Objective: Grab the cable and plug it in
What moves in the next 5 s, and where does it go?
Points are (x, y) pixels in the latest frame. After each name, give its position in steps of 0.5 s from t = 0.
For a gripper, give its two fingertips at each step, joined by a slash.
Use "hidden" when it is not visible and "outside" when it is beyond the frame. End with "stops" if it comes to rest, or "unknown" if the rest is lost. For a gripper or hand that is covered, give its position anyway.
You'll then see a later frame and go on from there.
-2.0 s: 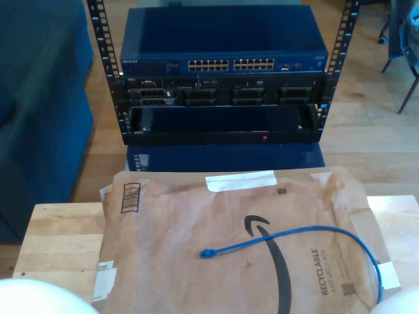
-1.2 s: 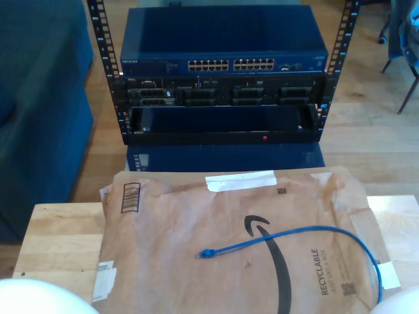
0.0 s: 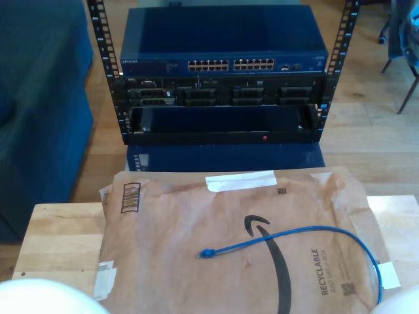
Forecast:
blue ethernet cable: (314, 252) (314, 252) (314, 252) (314, 252) (314, 252) (314, 252) (314, 252) (322, 248) (338, 232) (340, 214) (329, 205)
robot's left gripper: outside outside outside outside/(55, 289) (76, 311)/(85, 270) (107, 282)/(112, 248) (105, 284)/(110, 250) (105, 284)/(110, 250) (175, 225)/(179, 191) (233, 176)/(239, 140) (249, 156)/(257, 119)
robot's right gripper: outside outside outside (330, 195)/(341, 241) (261, 211)/(271, 254) (233, 238)/(239, 276) (223, 241)/(229, 275) (223, 248)/(224, 253) (266, 175)/(266, 180) (301, 137)/(300, 142) (297, 111)/(296, 116)

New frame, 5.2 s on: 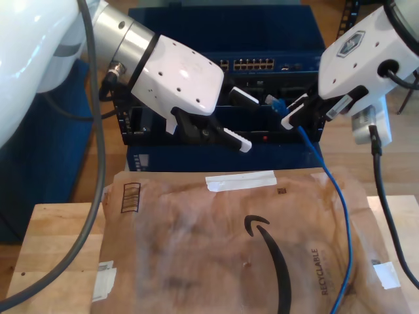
blue ethernet cable: (324, 201) (308, 210) (305, 212) (305, 212) (301, 213) (297, 214) (274, 203) (253, 192) (244, 186) (243, 176) (241, 175)
robot's left gripper: (247, 143)/(254, 106) (247, 146)/(256, 110) (251, 144)/(257, 118) (252, 139)/(256, 119) (254, 133)/(256, 124) (249, 128)/(249, 123) (230, 113)/(231, 110) (188, 94)/(190, 95) (178, 84)/(180, 86) (168, 66)/(172, 68) (164, 63)/(168, 65)
robot's right gripper: (295, 115)/(294, 120) (277, 138)/(277, 143) (278, 137)/(277, 141) (277, 138)/(276, 143) (274, 140)/(274, 144) (269, 141)/(269, 145) (279, 83)/(281, 133) (296, 47)/(295, 107) (249, 19)/(247, 93) (221, 14)/(211, 89) (194, 32)/(185, 95)

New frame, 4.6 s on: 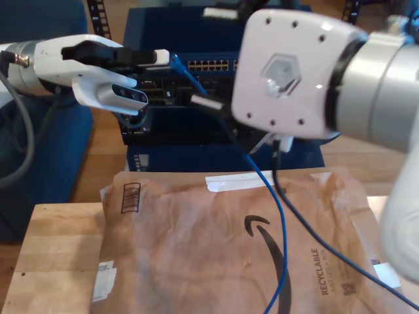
blue ethernet cable: (241, 175) (241, 175) (247, 175) (260, 173) (272, 170) (276, 168) (339, 169) (404, 171) (409, 174) stops
robot's left gripper: (167, 63)/(171, 65) (164, 63)/(169, 66) (166, 64)/(171, 66) (167, 65)/(172, 67) (168, 65)/(173, 67) (141, 52)/(180, 69) (87, 93)/(98, 81) outside/(18, 179) outside outside outside
robot's right gripper: (215, 18)/(205, 93) (194, 34)/(185, 92) (192, 46)/(184, 85) (189, 56)/(184, 77) (188, 55)/(184, 72) (186, 56)/(184, 66) (297, 74)/(295, 81) (360, 122)/(358, 129) (377, 140)/(376, 146) (380, 153)/(380, 159) (377, 163)/(376, 169)

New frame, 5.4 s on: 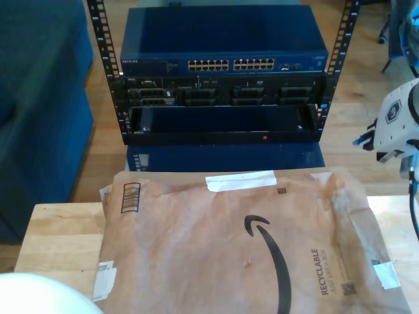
blue ethernet cable: (411, 177) (394, 187) (377, 197) (361, 199) (348, 191) (335, 182) (323, 175) (317, 173) (316, 170) stops
robot's right gripper: (379, 140)/(377, 146) (344, 91)/(343, 97) (310, 105)/(310, 111) (291, 76)/(291, 83) (288, 67)/(286, 72) (278, 77)/(277, 81) (280, 76)/(279, 80) (280, 71)/(279, 75) (283, 68)/(282, 72) stops

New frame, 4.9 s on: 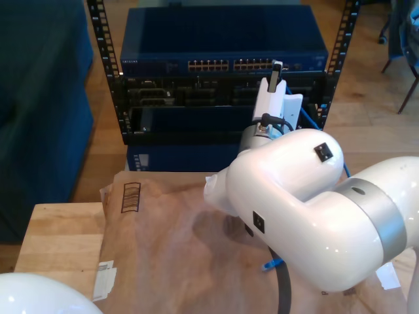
blue ethernet cable: (316, 168) (315, 170) (314, 170) (316, 171) (318, 171) (318, 172) (317, 173) (313, 173) (310, 175) stops
robot's right gripper: (282, 68)/(282, 73) (278, 67)/(277, 71) (275, 69)/(275, 73) (281, 66)/(280, 70) (285, 66)/(284, 80) (280, 68)/(278, 81) (274, 65)/(274, 69) (275, 77)/(274, 96) (308, 94)/(305, 131) outside outside

